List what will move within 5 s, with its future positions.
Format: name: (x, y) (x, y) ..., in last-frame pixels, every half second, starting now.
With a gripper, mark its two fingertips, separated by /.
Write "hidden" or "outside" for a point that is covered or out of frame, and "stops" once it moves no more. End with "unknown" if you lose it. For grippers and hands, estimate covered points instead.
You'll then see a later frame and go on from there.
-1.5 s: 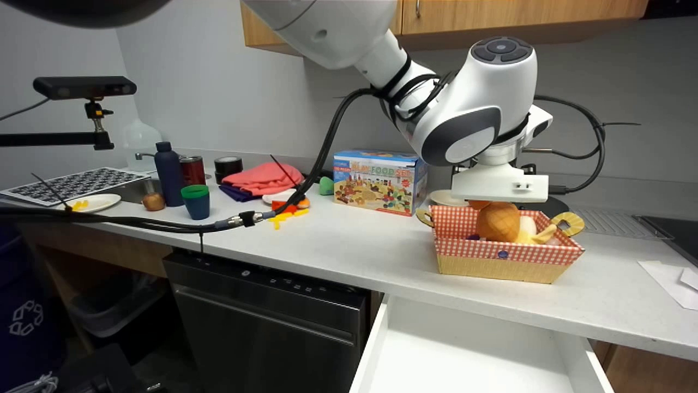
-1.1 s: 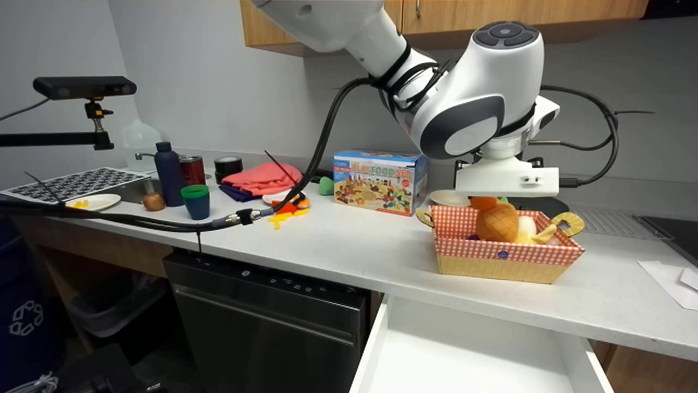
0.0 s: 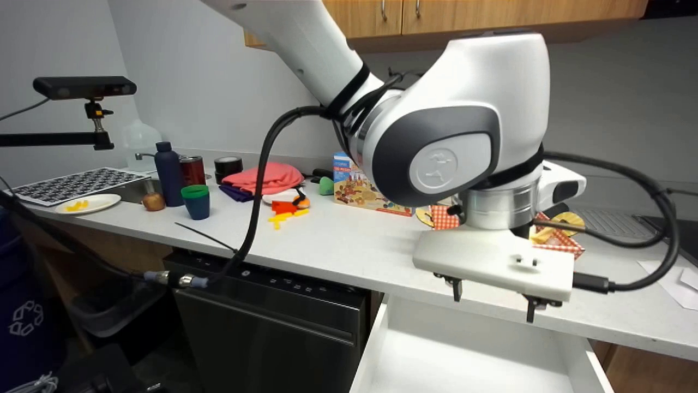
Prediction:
gripper: (529, 313)/(463, 296) outside/(423, 387) outside outside outside outside outside outside outside outside outside

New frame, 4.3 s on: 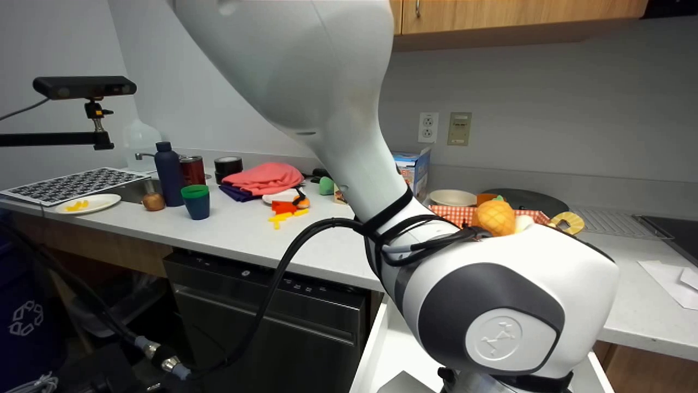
gripper: outside outside outside/(439, 365) (490, 325)/(442, 300) (480, 384)/(427, 354) outside/(449, 376) outside/(465, 372) (530, 366)/(479, 343) (535, 352)/(484, 330) (521, 299)/(468, 285) (480, 234)/(430, 232)

